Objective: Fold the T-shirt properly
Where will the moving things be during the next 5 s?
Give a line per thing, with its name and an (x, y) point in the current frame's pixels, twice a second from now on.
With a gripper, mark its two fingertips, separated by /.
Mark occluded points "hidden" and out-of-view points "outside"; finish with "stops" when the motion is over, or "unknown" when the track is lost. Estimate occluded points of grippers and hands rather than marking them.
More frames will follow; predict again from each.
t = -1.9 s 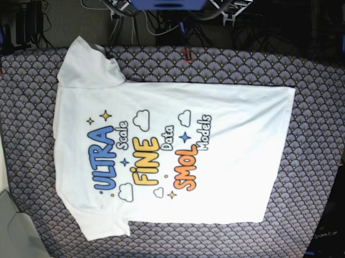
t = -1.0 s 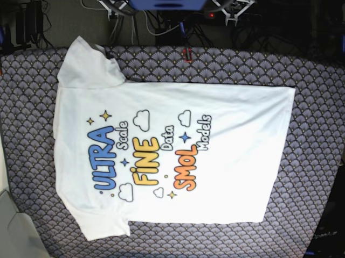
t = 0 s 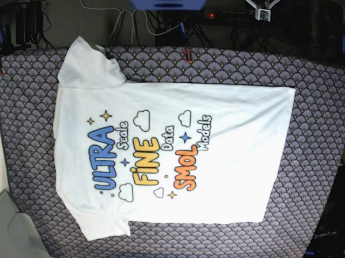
robot's left gripper: (246, 12)/(246, 12) (263, 38)/(260, 38) (275, 47)/(259, 44) (276, 44)/(260, 42) (275, 44)/(260, 42) (276, 54)/(261, 51) (295, 87)/(281, 87) (309, 91)/(294, 95) (296, 95)/(280, 99) (287, 96)/(287, 96) (287, 94)/(286, 94)
robot's right gripper: outside (72, 25)/(66, 26) (84, 63)/(72, 65) (69, 68)/(59, 68) (78, 67)/(68, 67) (77, 66)/(76, 66) (75, 67)/(75, 67) (76, 67)/(75, 67) (76, 67)/(75, 67) (75, 67)/(74, 67) (74, 69)/(73, 69)

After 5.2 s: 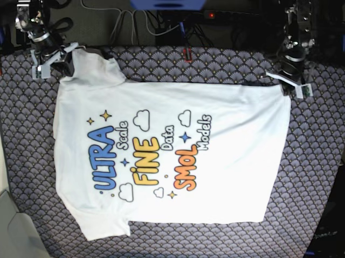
white printed T-shirt: (163, 148) (162, 153) (162, 167) (162, 174) stops
robot's left gripper: (283, 94)/(283, 94) (281, 114)/(280, 114) (282, 140)/(281, 140) (287, 162)/(286, 162) (288, 178)/(288, 178) (280, 186)/(279, 186) (288, 187)/(279, 190) (293, 171)/(273, 177) (292, 161)/(273, 168) (288, 139)/(270, 146) (288, 141)/(275, 146)
robot's right gripper: (72, 75)/(71, 75) (64, 98)/(63, 98) (48, 128)/(47, 128) (59, 148)/(58, 148) (60, 161)/(59, 161) (65, 165)/(64, 165) (68, 170)/(61, 171) (68, 153)/(56, 157) (66, 143)/(53, 146) (67, 140)/(54, 143) (60, 141)/(47, 144)

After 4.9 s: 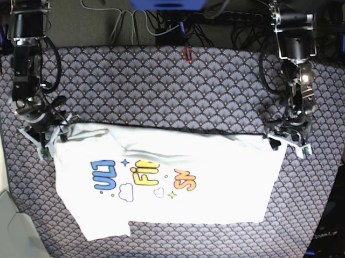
white printed T-shirt: (163, 176) (163, 176) (163, 176) (163, 176) (164, 175) (164, 173) (168, 167) (170, 158) (174, 140) (175, 132) (175, 126)
robot's left gripper: (290, 140)/(272, 147) (280, 145)/(279, 146) (280, 145)/(279, 145) (280, 145)/(279, 145) (280, 145)/(279, 145) (281, 141)/(280, 142) (289, 134)/(288, 134) (297, 124)/(296, 125) (309, 109)/(308, 110) (309, 94)/(308, 94) (309, 89)/(308, 89)
robot's right gripper: (67, 139)/(54, 143) (62, 129)/(49, 133) (69, 131)/(56, 134) (67, 131)/(55, 134) (62, 130)/(61, 130) (61, 126)/(59, 126) (55, 118)/(53, 119) (58, 105)/(57, 106) (54, 90)/(53, 91) (55, 78)/(54, 79) (56, 71)/(55, 72)

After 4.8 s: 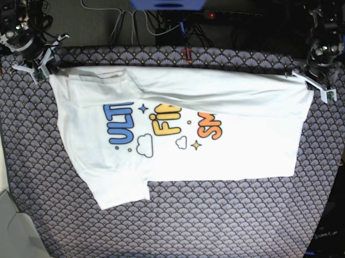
robot's left gripper: (309, 88)/(307, 88) (310, 87)/(309, 87) (312, 82)/(305, 83) (317, 87)/(302, 90) (333, 124)/(317, 128) (329, 158)/(315, 165) (312, 161)/(298, 166) (312, 161)/(297, 166) (315, 166)/(300, 170) (310, 165)/(295, 169) (298, 163)/(284, 166)
robot's right gripper: (57, 71)/(56, 72) (55, 71)/(54, 72) (59, 68)/(50, 74) (50, 72)/(37, 79) (37, 93)/(24, 99) (68, 160)/(56, 167) (80, 171)/(68, 176) (90, 168)/(78, 172) (85, 167)/(76, 169) (87, 166)/(86, 167) (87, 166)/(86, 167)

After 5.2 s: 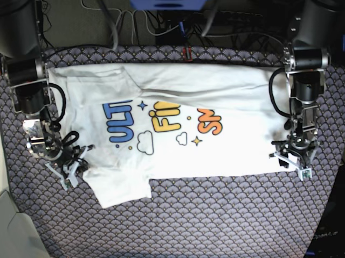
white printed T-shirt: (174, 124) (174, 124) (174, 122) (176, 116) (177, 105) (176, 99) (175, 96) stops
robot's left gripper: (298, 163)/(284, 166) (291, 162)/(291, 162) (290, 172)/(290, 172) (301, 156)/(300, 156) (310, 140)/(310, 141) (310, 117)/(310, 117) (310, 112)/(309, 112) (315, 104)/(304, 107) (308, 98)/(297, 100) (309, 98)/(295, 100) (308, 97)/(293, 100)
robot's right gripper: (87, 166)/(86, 167) (87, 166)/(86, 167) (86, 166)/(84, 166) (74, 155)/(73, 156) (65, 128)/(64, 128) (66, 106)/(64, 107) (67, 97)/(66, 98) (71, 91)/(64, 95) (71, 88)/(65, 92) (63, 93)/(56, 97) (60, 122)/(53, 126)

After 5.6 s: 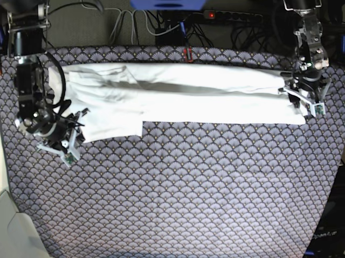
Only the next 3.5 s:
robot's right gripper: (84, 138)/(77, 143) (89, 136)/(83, 140) (95, 137)/(94, 138) (88, 145)/(87, 146) (81, 128)/(80, 129) (97, 141)/(85, 152) (97, 137)/(85, 147) (98, 139)/(85, 148)

